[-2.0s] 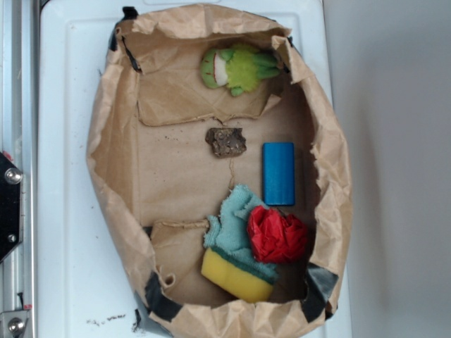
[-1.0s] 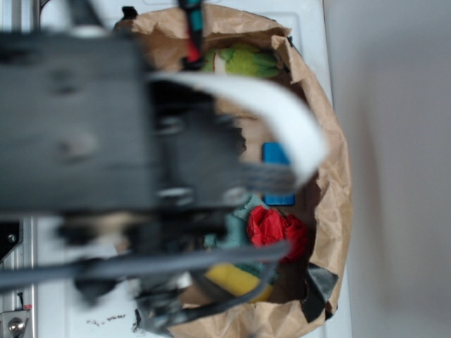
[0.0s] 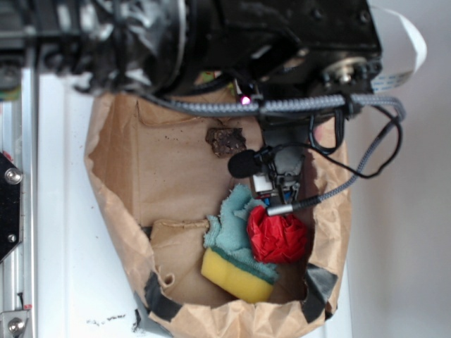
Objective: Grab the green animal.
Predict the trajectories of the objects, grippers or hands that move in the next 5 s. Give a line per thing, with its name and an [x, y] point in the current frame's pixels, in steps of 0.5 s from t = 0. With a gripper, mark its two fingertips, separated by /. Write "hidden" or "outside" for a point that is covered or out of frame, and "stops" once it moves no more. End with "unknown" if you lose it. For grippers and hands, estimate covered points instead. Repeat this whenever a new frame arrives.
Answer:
black robot gripper: [280, 206]/[266, 56] [280, 206]/[266, 56] [276, 195]/[263, 55] [275, 182]/[266, 50] [279, 177]/[269, 46] [278, 168]/[267, 38] [279, 151]/[272, 32] [278, 147]/[275, 35] [259, 148]/[271, 40] [237, 138]/[261, 44] [234, 132]/[258, 48]

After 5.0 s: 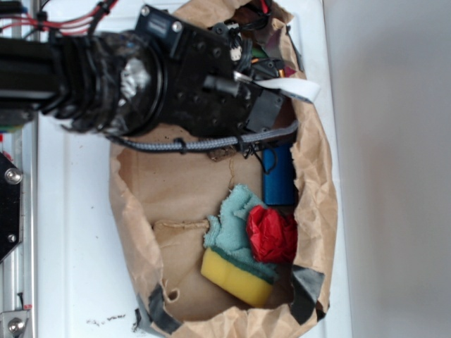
black robot gripper: [234, 132]/[258, 48] [239, 111]/[252, 65] [240, 102]/[250, 71] [246, 96]/[251, 71] [255, 93]/[254, 68] [259, 97]/[257, 59] [272, 132]/[271, 43] [273, 144]/[281, 41] [266, 141]/[289, 48] [262, 136]/[289, 53] [265, 117]/[280, 73]

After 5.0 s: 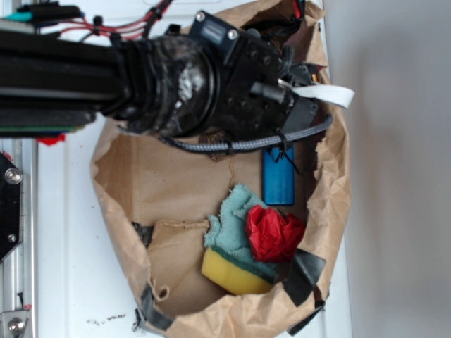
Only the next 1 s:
black robot gripper: [265, 117]/[280, 73] [266, 110]/[278, 82] [264, 108]/[273, 82]

